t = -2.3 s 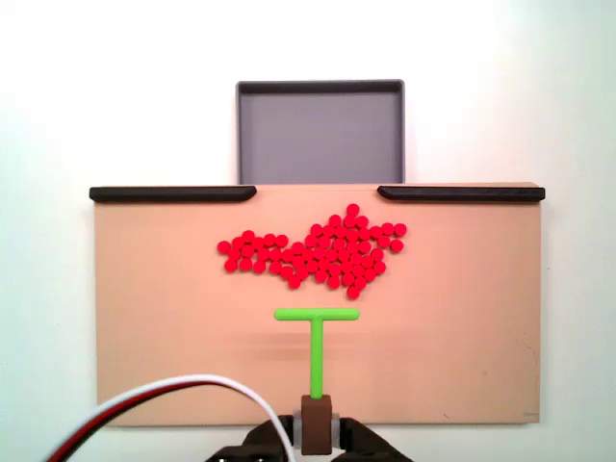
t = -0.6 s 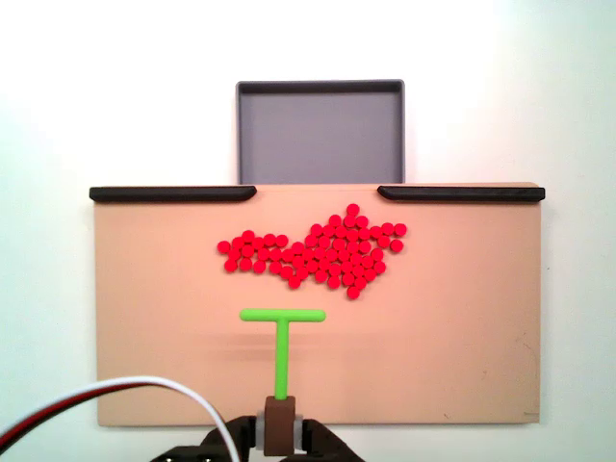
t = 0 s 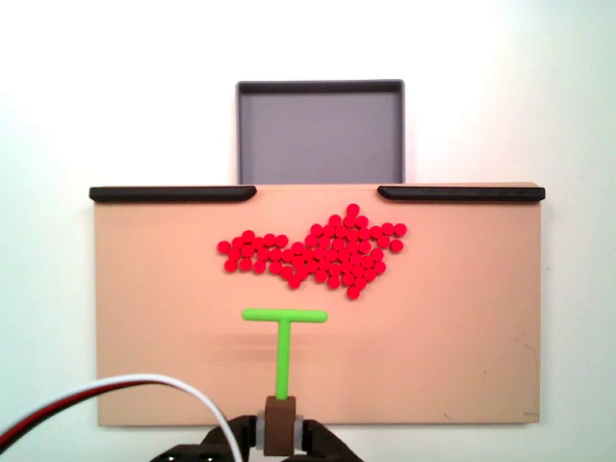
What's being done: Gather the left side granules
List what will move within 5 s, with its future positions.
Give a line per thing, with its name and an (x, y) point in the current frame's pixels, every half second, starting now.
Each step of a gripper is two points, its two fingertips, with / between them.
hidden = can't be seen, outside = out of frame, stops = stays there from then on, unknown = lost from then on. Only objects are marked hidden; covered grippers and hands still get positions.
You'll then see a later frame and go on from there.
green T-shaped pusher with brown handle: (282, 376) (280, 377) (271, 379) (245, 385) (213, 383) (183, 347) (169, 323) (158, 302) (153, 289) (151, 278) (151, 271)
black robot gripper: (261, 412)/(299, 416) (258, 412)/(296, 417) (246, 413)/(283, 422) (207, 416)/(240, 436) (161, 407)/(186, 433) (130, 355)/(143, 388) (118, 321)/(126, 355) (109, 294)/(115, 327) (105, 281)/(111, 314) (103, 271)/(109, 303) (103, 264)/(109, 296)

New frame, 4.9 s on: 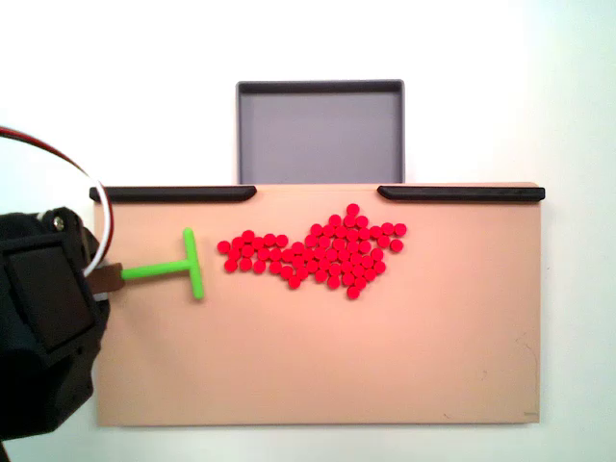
green T-shaped pusher with brown handle: (150, 270) (156, 269) (162, 264) (170, 264) (179, 266) (189, 267) (205, 266) (218, 262) (223, 261) (223, 261) (221, 269)
black robot gripper: (102, 264)/(108, 295) (108, 262)/(114, 293) (115, 256)/(121, 288) (125, 256)/(130, 287) (134, 257)/(138, 288) (145, 257)/(149, 288) (162, 255)/(165, 285) (177, 250)/(180, 280) (184, 248)/(187, 278) (184, 248)/(187, 278) (181, 259)/(186, 289)

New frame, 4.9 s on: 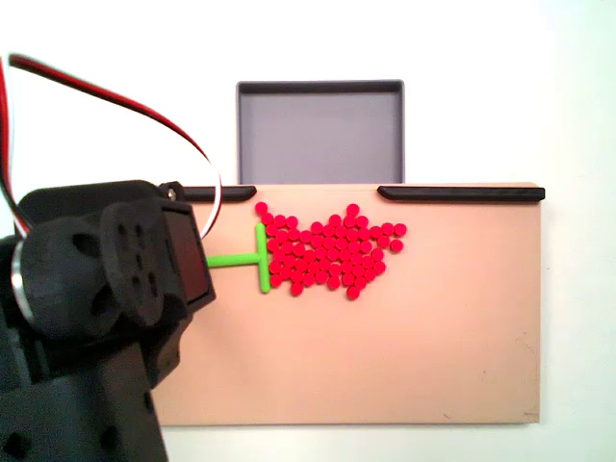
green T-shaped pusher with brown handle: (223, 261) (213, 303) (203, 345) (203, 376) (244, 363) (284, 351) (295, 345) (297, 345) (305, 345) stops
black robot gripper: (184, 248)/(187, 278) (171, 302)/(184, 332) (158, 356)/(181, 386) (159, 397)/(190, 426) (211, 392)/(246, 409) (264, 387)/(302, 391) (276, 380)/(314, 382) (279, 380)/(317, 382) (284, 379)/(322, 383) stops

